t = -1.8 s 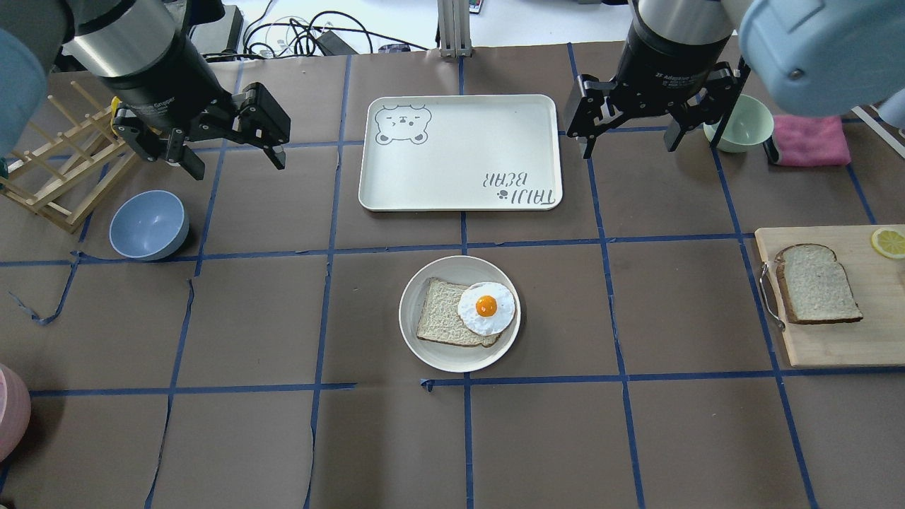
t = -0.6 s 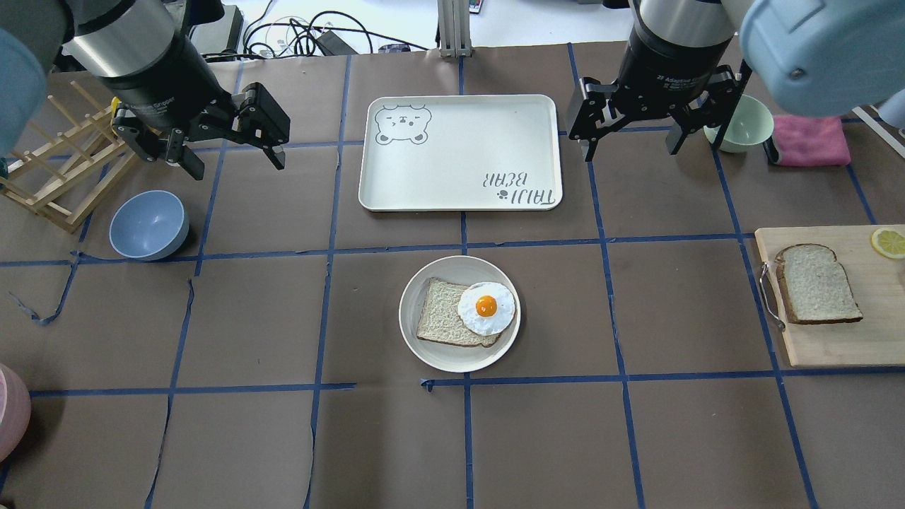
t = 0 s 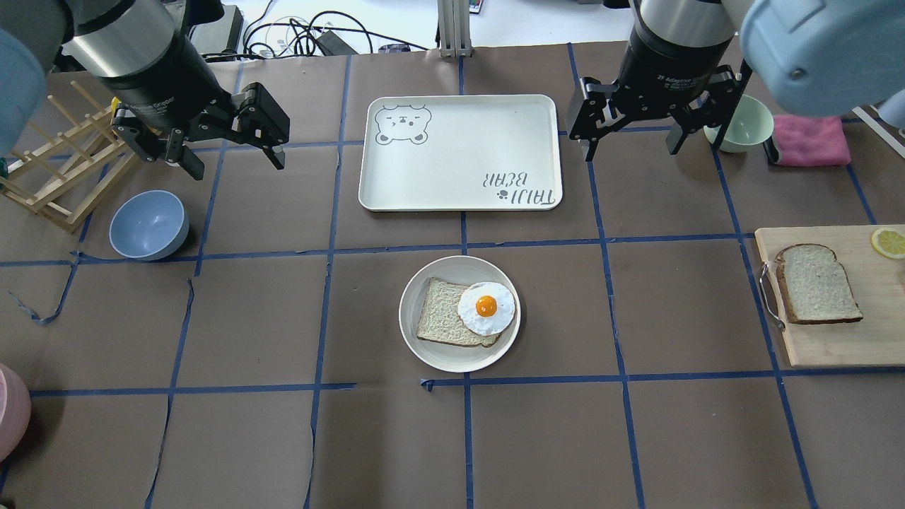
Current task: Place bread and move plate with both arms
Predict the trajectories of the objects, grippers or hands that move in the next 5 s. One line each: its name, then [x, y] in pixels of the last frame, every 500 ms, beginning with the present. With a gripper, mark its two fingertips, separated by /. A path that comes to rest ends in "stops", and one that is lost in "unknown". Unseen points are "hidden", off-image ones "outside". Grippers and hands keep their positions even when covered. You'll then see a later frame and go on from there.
robot's right gripper: [590, 154]/[667, 149] [593, 151]/[670, 146] [596, 151]/[674, 147] [597, 151]/[674, 146] [630, 143]/[707, 142] [738, 178]/[802, 184] [814, 225]/[865, 231] [832, 251]/[878, 257] [823, 261]/[863, 268] [815, 269]/[855, 276] [810, 274]/[848, 280]

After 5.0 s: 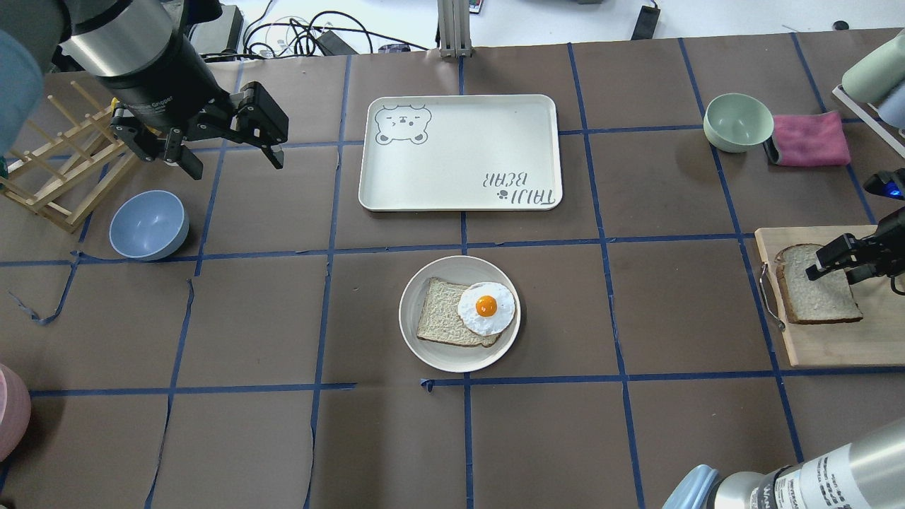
slice of bread with dark crust: [817, 284] [817, 284] [826, 285] [837, 284] [848, 274] [823, 254] [694, 196] [542, 224] [467, 261] [450, 285] [443, 289]
robot's right gripper: [810, 275]/[847, 281] [819, 280]/[834, 282] [829, 280]/[834, 280] [842, 279]/[847, 279] [854, 268]/[860, 268] [837, 223]/[843, 223] [710, 174]/[717, 174] [523, 203]/[529, 204] [458, 261]/[464, 262] [452, 282]/[458, 283] [444, 279]/[451, 281]

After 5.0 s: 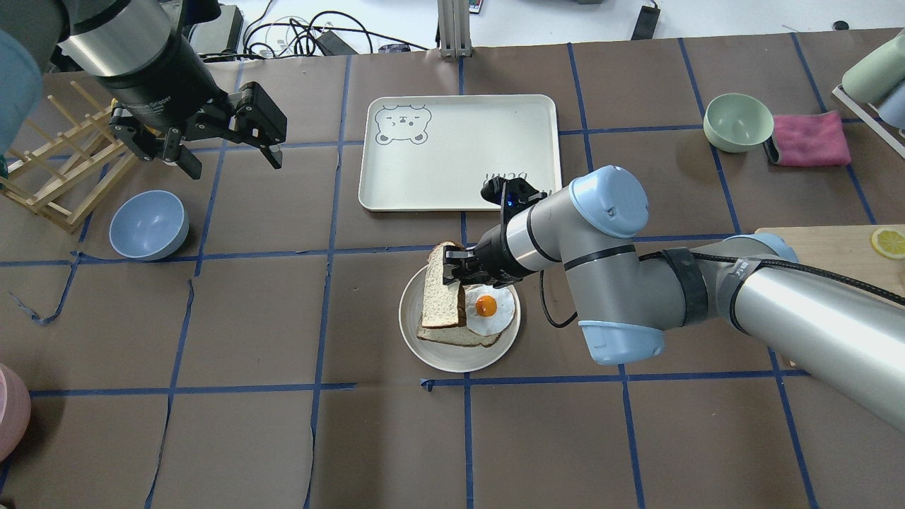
robot's left gripper: [203, 173]/[277, 163] [203, 173]/[277, 163] [203, 173]/[277, 163] [202, 172]/[276, 162] [202, 174]/[276, 164] [201, 181]/[276, 171] [203, 187]/[277, 177] [243, 226]/[310, 211] [323, 267]/[378, 250] [364, 309]/[415, 298] [364, 319]/[409, 313]
robot's right gripper: [447, 279]/[453, 280] [455, 269]/[486, 275] [469, 240]/[508, 247] [499, 179]/[547, 182] [567, 136]/[626, 136] [595, 133]/[670, 127] [613, 141]/[691, 131] stops

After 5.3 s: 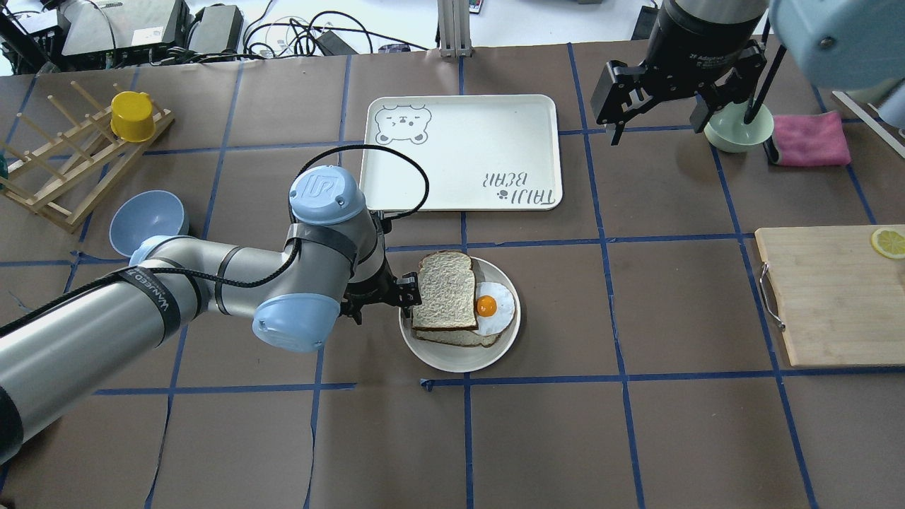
slice of bread with dark crust: [444, 291] [439, 291] [437, 282] [437, 266] [438, 224] [434, 155] [430, 121] [439, 122] [452, 141] stops
round white plate: [460, 314] [453, 314] [451, 304] [451, 287] [452, 243] [449, 170] [445, 134] [452, 133] [468, 153] stops
bread slice with fried egg: [464, 312] [458, 311] [455, 301] [455, 285] [456, 242] [454, 169] [451, 134] [457, 133] [471, 153] stops
robot's left gripper: [361, 318]/[406, 312] [374, 320]/[403, 315] [394, 317]/[399, 316] [394, 288]/[397, 287] [399, 236]/[401, 235] [392, 188]/[394, 187] [393, 145]/[395, 144] [407, 151]/[409, 150] [416, 167]/[424, 162] [377, 151]/[419, 130] [325, 168]/[384, 144]

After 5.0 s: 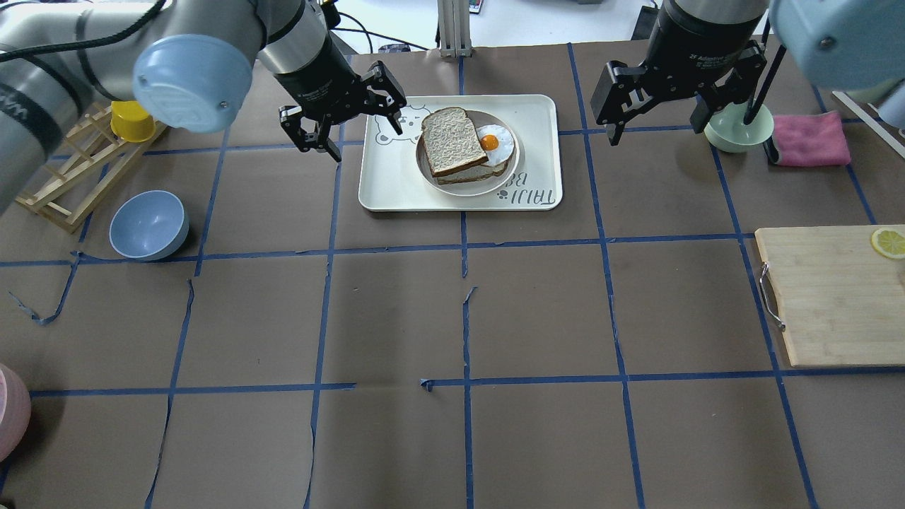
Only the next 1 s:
robot's left gripper: [317, 174]/[378, 150] [250, 199]/[320, 191] [222, 181]/[296, 176]

